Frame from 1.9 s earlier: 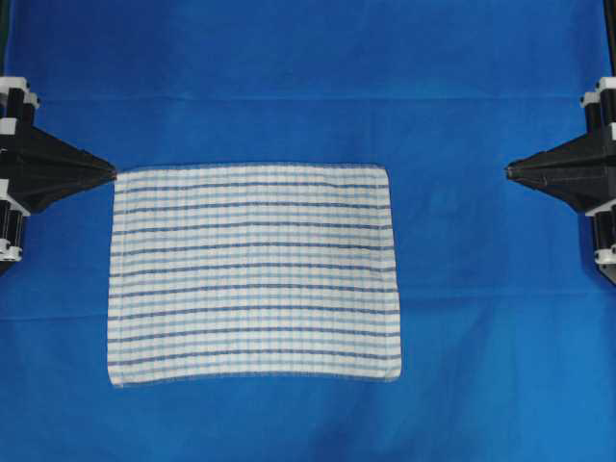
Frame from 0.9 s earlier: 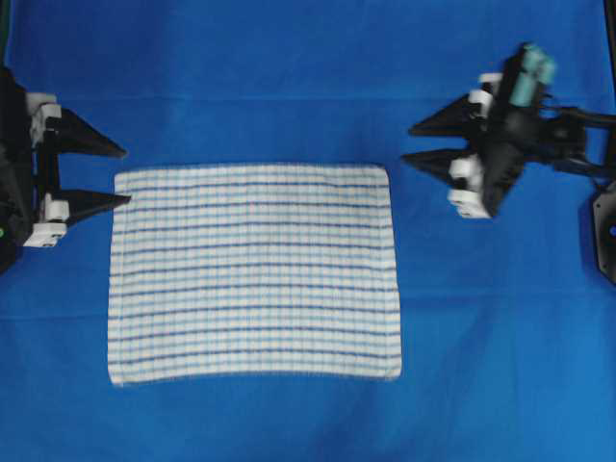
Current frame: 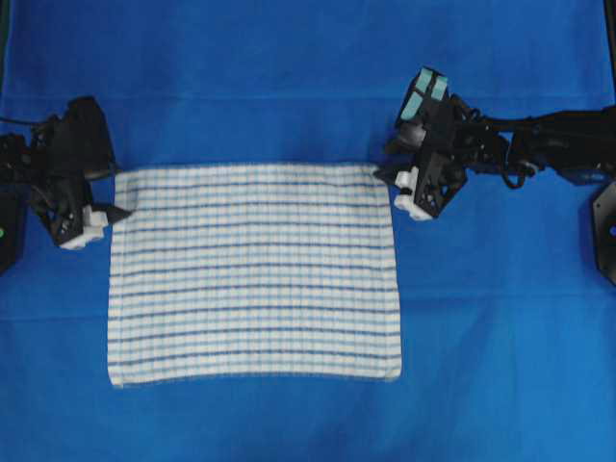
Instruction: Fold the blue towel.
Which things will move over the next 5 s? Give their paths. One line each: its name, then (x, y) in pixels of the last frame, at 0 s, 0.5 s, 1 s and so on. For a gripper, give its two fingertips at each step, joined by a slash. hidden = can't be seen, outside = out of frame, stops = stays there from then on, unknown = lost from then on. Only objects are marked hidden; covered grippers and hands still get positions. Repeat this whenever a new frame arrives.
blue and white striped towel: (254, 272) (253, 270) (256, 270) (256, 271) (256, 290) (256, 309) (257, 314) (258, 318) stops
robot's left gripper: (124, 167)/(135, 216) (125, 190)/(127, 197) (132, 186)/(134, 191) (137, 180)/(138, 185) (132, 228)/(133, 233) (115, 305)/(115, 310) (127, 344)/(127, 350) (127, 327)/(124, 360) (117, 293)/(116, 347) (120, 274)/(125, 324) (119, 264)/(128, 310)
robot's right gripper: (377, 188)/(394, 146) (379, 178)/(386, 160) (381, 174)/(387, 158) (383, 175)/(388, 159) (393, 235)/(396, 217) (406, 319)/(406, 300) (408, 344)/(407, 325) (406, 353)/(405, 318) (397, 328)/(398, 269) (393, 295)/(400, 240) (383, 287)/(394, 236)

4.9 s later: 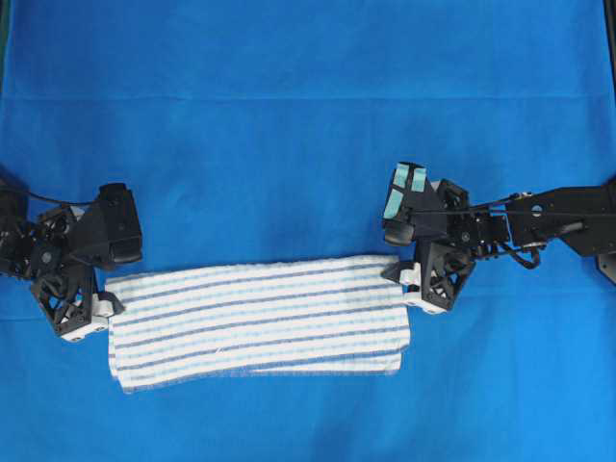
blue and white striped towel: (259, 320) (259, 320) (261, 316) (269, 290) (282, 249) (303, 216) (334, 206) (362, 197) (349, 208) (337, 220) (328, 220)
robot's left gripper: (119, 264)/(128, 312) (119, 283)/(120, 289) (120, 283)/(121, 289) (121, 280)/(122, 286) (135, 277)/(135, 283) (216, 297)/(216, 303) (314, 326)/(314, 333) (382, 337)/(382, 344) (414, 332)/(414, 339) (329, 352)/(329, 358) (302, 350)/(301, 356)
robot's right gripper: (384, 287)/(393, 236) (387, 275)/(389, 259) (385, 272)/(387, 256) (399, 258)/(401, 239) (400, 227)/(404, 209) (386, 114)/(394, 99) (367, 58)/(376, 43) (373, 61)/(382, 46) (383, 68)/(393, 52) (323, 73)/(331, 58) (320, 73)/(328, 57)

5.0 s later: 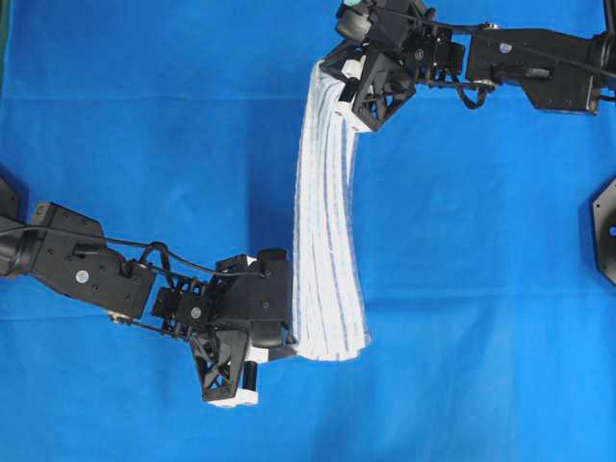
blue and white striped towel: (328, 220) (313, 219) (307, 220) (304, 220) (304, 220) (304, 220) (304, 222) (304, 229) (304, 237) (305, 251) (306, 275)
robot's left gripper: (302, 350)/(301, 356) (294, 320)/(290, 379) (236, 261)/(235, 320) (217, 177)/(227, 231) (245, 99)/(265, 146) (252, 75)/(276, 115) (264, 92)/(267, 97) (267, 90)/(269, 93) (265, 91)/(267, 95) (257, 200)/(258, 205) (250, 303)/(250, 308)
robot's right gripper: (320, 73)/(328, 57) (314, 88)/(338, 41) (372, 99)/(395, 51) (396, 124)/(416, 76) (363, 101)/(386, 59) (340, 118)/(360, 80) (344, 107)/(351, 93) (349, 103)/(356, 89) (350, 107)/(358, 93) (354, 204)/(358, 187) (365, 286)/(365, 267)

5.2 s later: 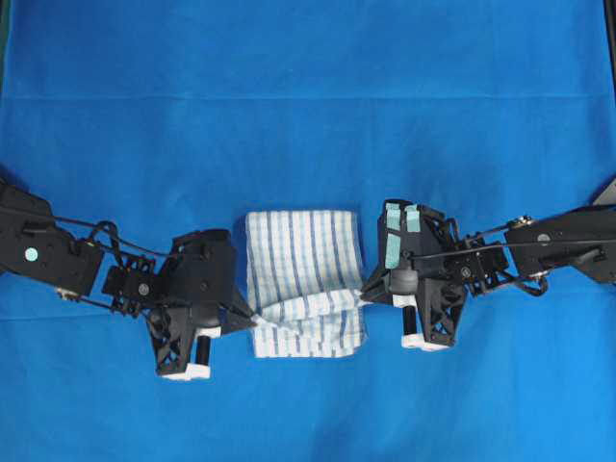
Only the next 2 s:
robot's left gripper: (255, 327)/(255, 333) (261, 330)/(260, 336) (254, 302)/(247, 356) (222, 275)/(209, 336) (153, 199)/(139, 264)
robot's right gripper: (368, 303)/(368, 285) (368, 309)/(367, 290) (365, 331)/(364, 273) (378, 315)/(373, 247) (443, 264)/(436, 191)

